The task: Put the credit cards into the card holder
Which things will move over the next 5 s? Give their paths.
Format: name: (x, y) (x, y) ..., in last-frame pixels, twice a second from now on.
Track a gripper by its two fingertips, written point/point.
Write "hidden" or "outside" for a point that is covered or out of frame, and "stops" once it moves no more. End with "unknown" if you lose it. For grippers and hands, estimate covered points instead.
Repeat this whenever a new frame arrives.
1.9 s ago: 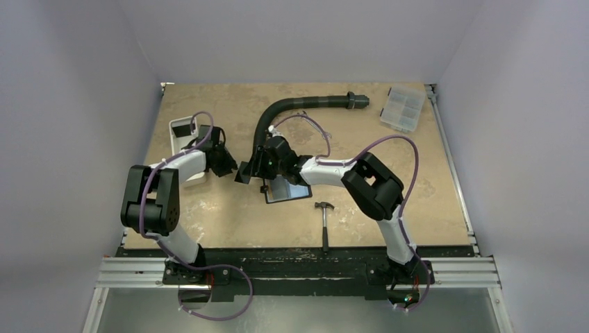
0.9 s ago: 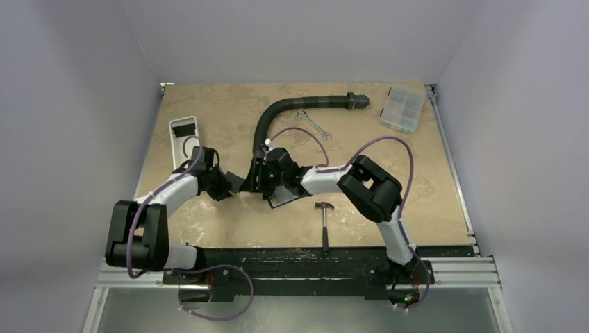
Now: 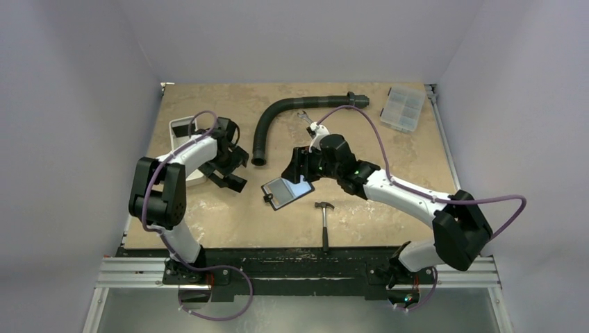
robot's left gripper: (227, 185)/(244, 166) (229, 188)/(239, 170) (229, 190)/(239, 170) (229, 192)/(236, 178) (229, 189)/(234, 178) (225, 193)/(230, 183) (226, 193)/(237, 176) (233, 191)/(241, 178) (233, 193)/(238, 186) (230, 193)/(245, 184) (187, 148)/(207, 138)
robot's right gripper: (283, 174)/(297, 171) (289, 175)/(303, 172) (289, 177)/(303, 173) (289, 176)/(303, 172) (289, 177)/(302, 173) (286, 178)/(298, 175) (284, 179)/(296, 175) (284, 179)/(297, 176) (284, 180)/(296, 176) (279, 187)/(292, 181) (244, 183)/(264, 170)

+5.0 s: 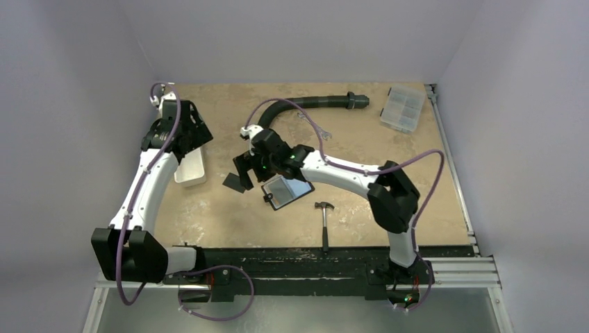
black credit card: (235, 182) (235, 182) (235, 182) (235, 182) (238, 187) (244, 198) (245, 199) (245, 199) (246, 203) (248, 210) (248, 216)
robot's left gripper: (187, 147)/(206, 137) (184, 151)/(204, 141) (185, 154)/(205, 144) (187, 156)/(206, 146) (194, 161)/(213, 152) (218, 186)/(233, 179) (218, 190)/(232, 181) (237, 185)/(248, 180) (244, 188)/(256, 183) (248, 196)/(259, 191) (250, 205)/(261, 199)
robot's right gripper: (242, 183)/(263, 170) (229, 195)/(246, 177) (227, 191)/(242, 171) (232, 193)/(246, 174) (243, 191)/(249, 183) (253, 217)/(260, 209) (248, 216)/(262, 204) (263, 229)/(277, 217) (266, 231)/(279, 219) (264, 244)/(272, 219) (257, 242)/(259, 215)

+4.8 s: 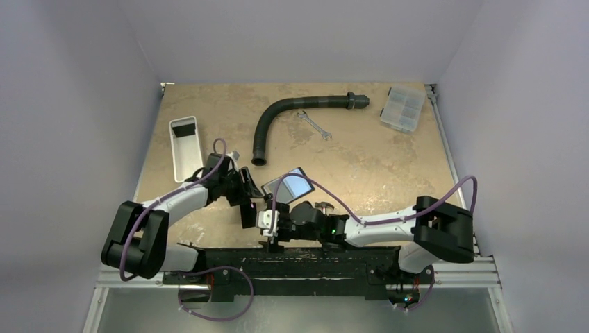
black credit card: (248, 214) (248, 221) (248, 225) (248, 226) stops
robot's left gripper: (250, 200)/(262, 196) (244, 214)/(255, 208) (241, 210)/(254, 203) (241, 212)/(254, 206) (243, 218)/(256, 212) (243, 221)/(256, 215) (244, 222)/(257, 216) (246, 224)/(258, 218) (247, 212)/(261, 206) (241, 216)/(255, 211) (243, 216)/(257, 211)
robot's right gripper: (259, 241)/(262, 213) (256, 248)/(256, 222) (249, 258)/(248, 232) (249, 252)/(248, 229) (250, 250)/(248, 227) (249, 251)/(247, 229) (248, 248)/(246, 232) (247, 248)/(247, 238) (247, 249)/(246, 233) (246, 248)/(245, 232) (243, 243)/(244, 228)

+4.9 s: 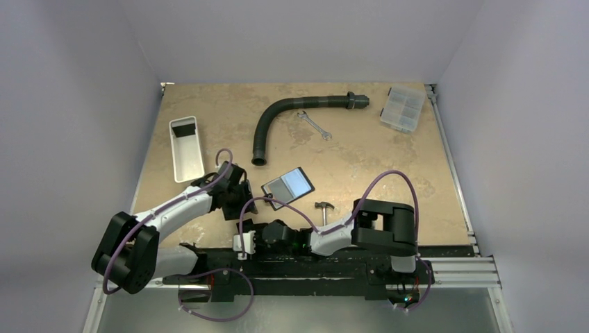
black credit card: (250, 229) (250, 229) (250, 229) (250, 229) (251, 229) hidden hidden hidden (294, 208) (292, 203) (288, 192)
robot's left gripper: (242, 216)/(256, 211) (243, 217)/(257, 212) (244, 221)/(258, 216) (244, 221)/(258, 216) (244, 220)/(258, 215) (244, 221)/(258, 216) (238, 164)/(253, 159) (280, 189)/(288, 192) (284, 201)/(288, 204) (287, 204)/(288, 206) (284, 192)/(285, 193)
robot's right gripper: (244, 245)/(244, 229) (243, 250)/(242, 228) (245, 252)/(244, 231) (244, 248)/(244, 233) (241, 241)/(242, 231) (242, 230)/(242, 230) (261, 196)/(261, 196) (282, 198)/(282, 198) (286, 203)/(286, 203) (287, 198)/(287, 198) (299, 171)/(302, 173)

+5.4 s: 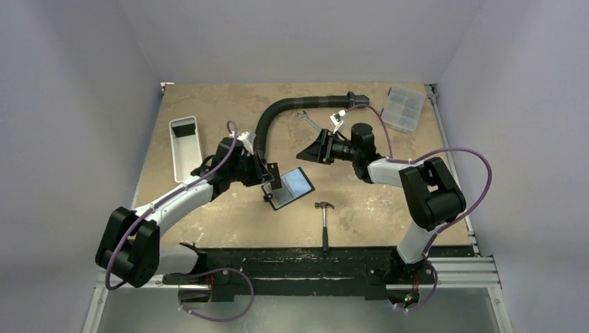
black credit card: (273, 176) (269, 179) (273, 171) (275, 173) (277, 176) (279, 178) (278, 187) (277, 197) (275, 198) stops
open card holder with blue sleeves: (287, 188) (287, 188) (270, 201) stops
robot's left gripper: (272, 178)/(273, 178) (269, 180)/(270, 180) (272, 173)/(273, 173) (279, 166)/(280, 166) (282, 169)/(283, 169) (268, 182)/(273, 179) (257, 194)/(258, 194) (257, 194)/(258, 194) (256, 194)/(257, 194) (256, 195)/(257, 194) (245, 199)/(246, 198)
robot's right gripper: (297, 156)/(303, 158) (303, 165)/(307, 165) (295, 186)/(302, 186) (292, 169)/(294, 175) (293, 166)/(292, 169) (288, 178)/(288, 178) (281, 193)/(281, 193) (283, 197)/(283, 197) (285, 198)/(285, 198) (277, 196)/(277, 196) (276, 196)/(276, 196)

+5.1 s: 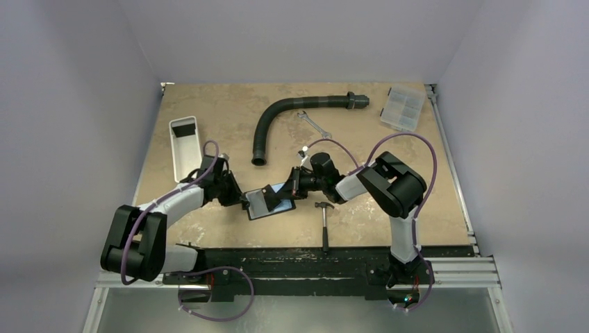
black credit card: (271, 197) (266, 198) (263, 199) (262, 200) (261, 204) stops
robot's left gripper: (245, 200)/(246, 200) (246, 200)/(247, 199) (247, 200)/(248, 199) (247, 200)/(248, 199) (248, 200)/(249, 199) (231, 176)/(240, 172) (193, 144)/(199, 130) (183, 134)/(184, 118) (186, 133)/(186, 120) (186, 125)/(186, 122) (186, 124)/(186, 122)
robot's right gripper: (275, 196)/(275, 196) (272, 196)/(272, 196) (271, 200)/(275, 201) (271, 197)/(274, 197) (265, 204)/(266, 204) (275, 190)/(281, 187) (284, 193)/(291, 189) stops

